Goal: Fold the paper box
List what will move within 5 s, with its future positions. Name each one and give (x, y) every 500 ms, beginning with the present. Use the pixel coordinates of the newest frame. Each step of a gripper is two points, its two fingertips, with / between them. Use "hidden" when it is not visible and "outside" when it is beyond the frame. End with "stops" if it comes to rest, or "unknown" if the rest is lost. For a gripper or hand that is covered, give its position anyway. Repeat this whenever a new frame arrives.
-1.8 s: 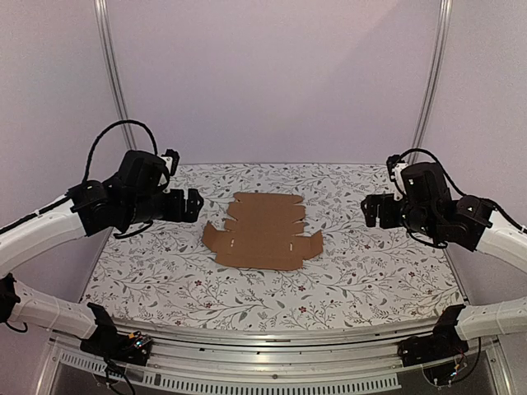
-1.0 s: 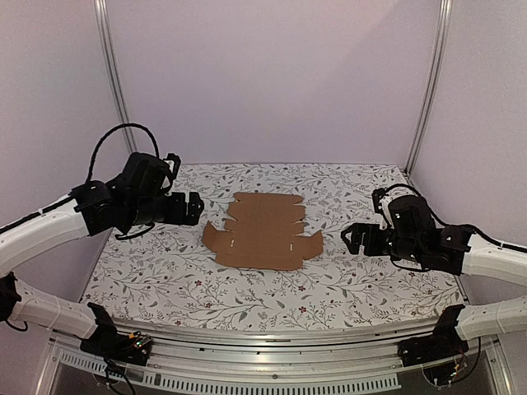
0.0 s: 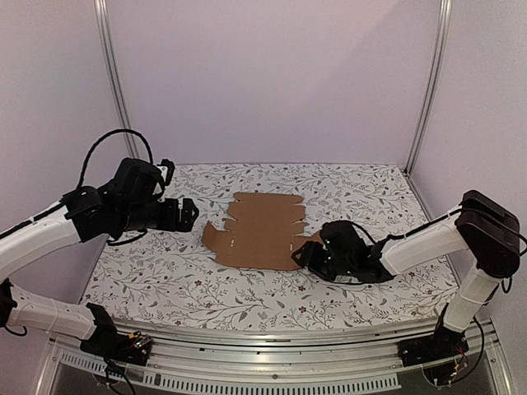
brown cardboard box blank: (263, 233) (263, 233) (263, 233) (262, 227) (261, 221) (263, 231) (271, 244) (274, 250) (271, 256) (272, 260) (271, 256)
robot's left gripper: (165, 210)/(198, 213) (164, 212)/(197, 215) (164, 212)/(197, 215) (163, 207)/(196, 210) (167, 180)/(199, 186) (196, 171)/(220, 201) (242, 194)/(252, 240) (270, 207)/(273, 239) (278, 199)/(281, 219) (282, 215)/(282, 215) (273, 208)/(273, 208)
robot's right gripper: (293, 256)/(308, 265) (291, 261)/(301, 267) (296, 262)/(296, 262) (298, 246)/(298, 246) (303, 217)/(303, 217) (320, 215)/(320, 214) (320, 227)/(320, 226) (319, 237)/(319, 237) (321, 241)/(321, 241) (320, 240)/(320, 240) (322, 230)/(333, 215)

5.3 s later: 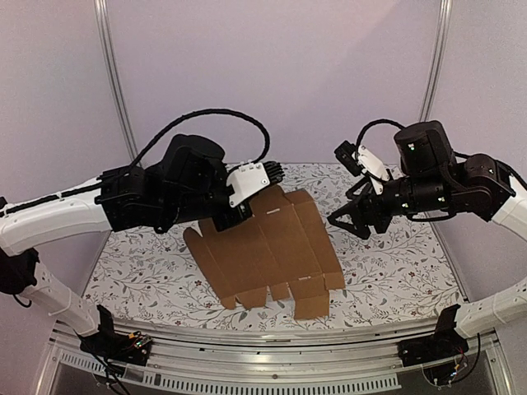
brown cardboard box blank: (265, 250) (265, 262) (257, 261) (248, 260) (246, 267) (249, 276) (253, 285) (259, 292) (263, 297) stops
robot's left gripper: (254, 193)/(254, 193) (227, 211)/(227, 211) (212, 222)/(212, 222) (192, 225)/(192, 225) (191, 232)/(191, 232) (195, 246)/(195, 246) (201, 264)/(201, 264) (211, 270)/(211, 270) stops
robot's right gripper: (329, 221)/(346, 197) (314, 227)/(327, 199) (288, 225)/(297, 207) (270, 212)/(279, 199) (271, 212)/(285, 197) (277, 214)/(294, 197) (281, 222)/(296, 206) (280, 238)/(289, 222) (279, 247)/(285, 235) (279, 252)/(282, 246) (279, 255)/(280, 251)

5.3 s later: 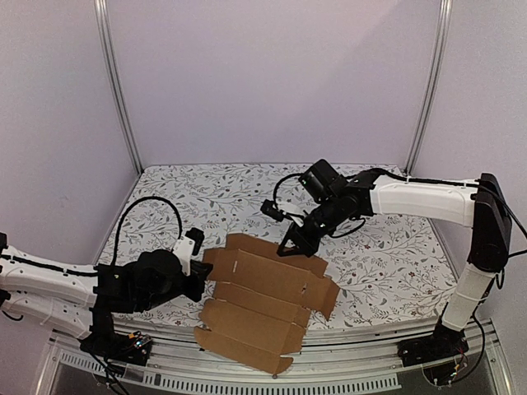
brown cardboard box blank: (263, 298) (264, 295) (265, 292) (267, 290) (267, 288) (265, 287) (259, 287) stops
robot's left gripper: (211, 267)/(211, 267) (189, 258)/(205, 264) (194, 228)/(207, 231) (224, 221)/(224, 221) (230, 232)/(230, 232) (237, 238)/(237, 238) (248, 236)/(248, 236) (247, 236)/(247, 236) (225, 242)/(226, 242) (208, 257)/(210, 257) (206, 262)/(208, 262)

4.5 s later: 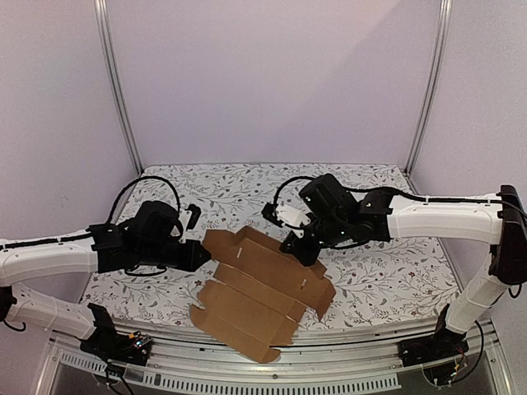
brown cardboard box blank: (261, 289) (259, 291) (259, 292) (262, 291) (265, 290) (266, 288) (268, 286) (270, 288) (271, 290) stops
robot's left gripper: (208, 256)/(210, 257) (205, 264)/(207, 264) (218, 271)/(218, 271) (234, 282)/(234, 282) (241, 292)/(241, 292) (239, 283)/(239, 283) (222, 256)/(222, 256) (195, 247)/(195, 247) (194, 256)/(194, 256) (203, 258)/(210, 260) (209, 263)/(216, 264)

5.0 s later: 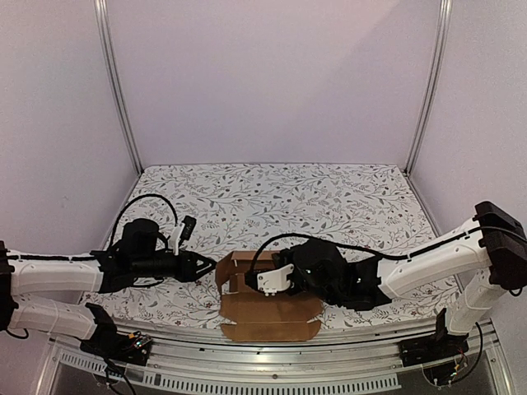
brown cardboard box blank: (272, 292) (273, 298) (276, 303) (276, 306) (275, 308) (273, 308) (273, 307) (272, 309) (271, 314) (273, 309) (279, 295)
robot's left gripper: (209, 263)/(216, 265) (214, 270)/(220, 272) (220, 275)/(226, 278) (224, 282)/(229, 286) (226, 286)/(232, 291) (226, 285)/(236, 292) (234, 282)/(246, 290) (236, 277)/(242, 281) (243, 276)/(244, 276) (254, 265)/(254, 265) (265, 249)/(266, 250)
robot's right gripper: (274, 256)/(274, 256) (274, 264)/(274, 264) (278, 266)/(278, 266) (276, 270)/(276, 270) (274, 275)/(274, 274) (273, 276)/(273, 276) (273, 275)/(273, 275) (274, 277)/(274, 277) (267, 282)/(268, 276) (263, 283)/(274, 252) (294, 237)/(308, 221)

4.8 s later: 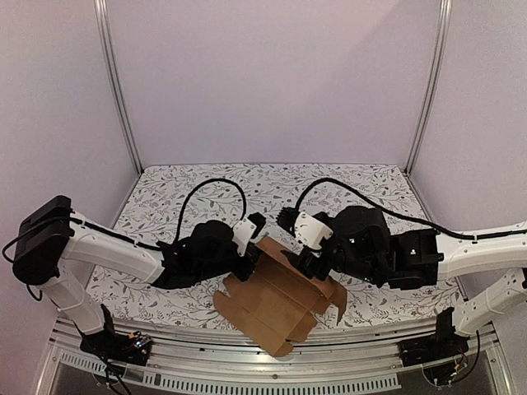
brown cardboard box blank: (278, 294) (281, 297) (283, 300) (283, 301) (284, 301) (284, 301) (283, 301) (285, 303) (285, 304) (286, 304) (280, 295)
robot's left gripper: (260, 249)/(261, 249) (269, 257)/(270, 258) (271, 258)/(272, 258) (271, 259)/(271, 260) (264, 264)/(270, 269) (265, 266)/(270, 270) (269, 268)/(269, 268) (272, 268)/(272, 269) (269, 267)/(274, 272) (272, 269)/(272, 270) (261, 264)/(261, 264)
robot's right gripper: (283, 251)/(300, 224) (294, 238)/(294, 238) (280, 248)/(280, 248) (272, 250)/(272, 250) (271, 249)/(271, 249) (270, 251)/(270, 251) (269, 252)/(269, 252) (270, 251)/(270, 251) (267, 257)/(267, 257) (270, 256)/(270, 256) (282, 241)/(293, 234)

